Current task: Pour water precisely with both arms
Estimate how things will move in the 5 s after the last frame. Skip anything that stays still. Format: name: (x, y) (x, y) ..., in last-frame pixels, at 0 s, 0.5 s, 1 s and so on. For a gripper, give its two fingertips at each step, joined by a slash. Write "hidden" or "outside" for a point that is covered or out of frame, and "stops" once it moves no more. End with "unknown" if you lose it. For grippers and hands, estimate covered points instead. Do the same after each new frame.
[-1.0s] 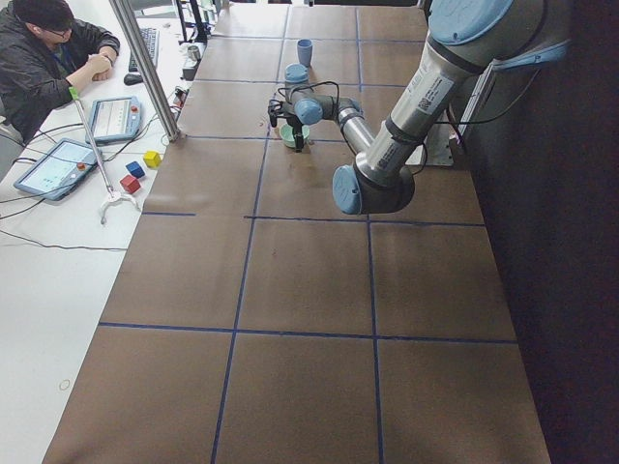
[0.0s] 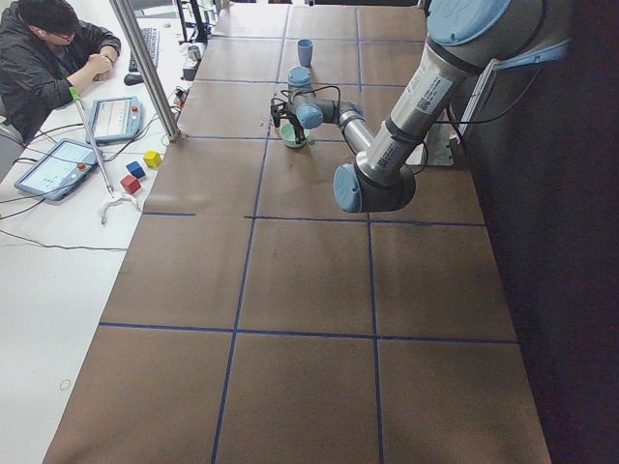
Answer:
light green bowl: (294, 135) (291, 133) (283, 135) (276, 139) hidden hidden hidden hidden hidden hidden hidden
robot's left gripper: (298, 144)/(297, 140) (294, 141)/(294, 141) (285, 140)/(285, 140) (279, 155)/(278, 154) (272, 195)/(272, 195) (278, 243)/(278, 243) (282, 273)/(282, 272) (280, 278)/(280, 278) (276, 279)/(276, 279) (278, 276)/(278, 275) (282, 272)/(282, 271)

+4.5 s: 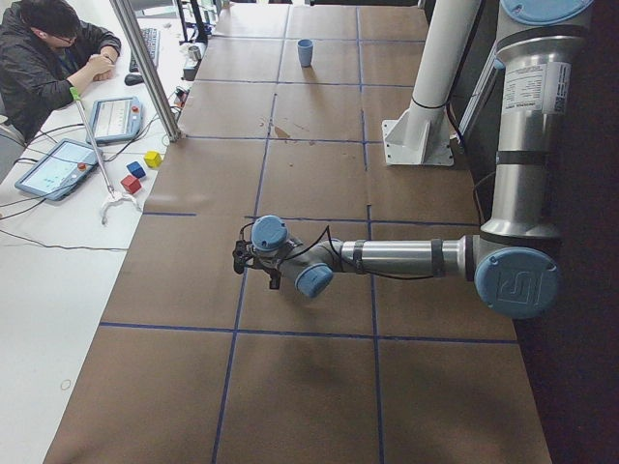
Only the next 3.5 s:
robot's left gripper: (278, 276)/(278, 276) (282, 272)/(282, 272) (284, 273)/(284, 268) (282, 267)/(283, 257) (274, 285)/(280, 257) (269, 320)/(278, 289) (280, 337)/(288, 303) (292, 357)/(298, 322)

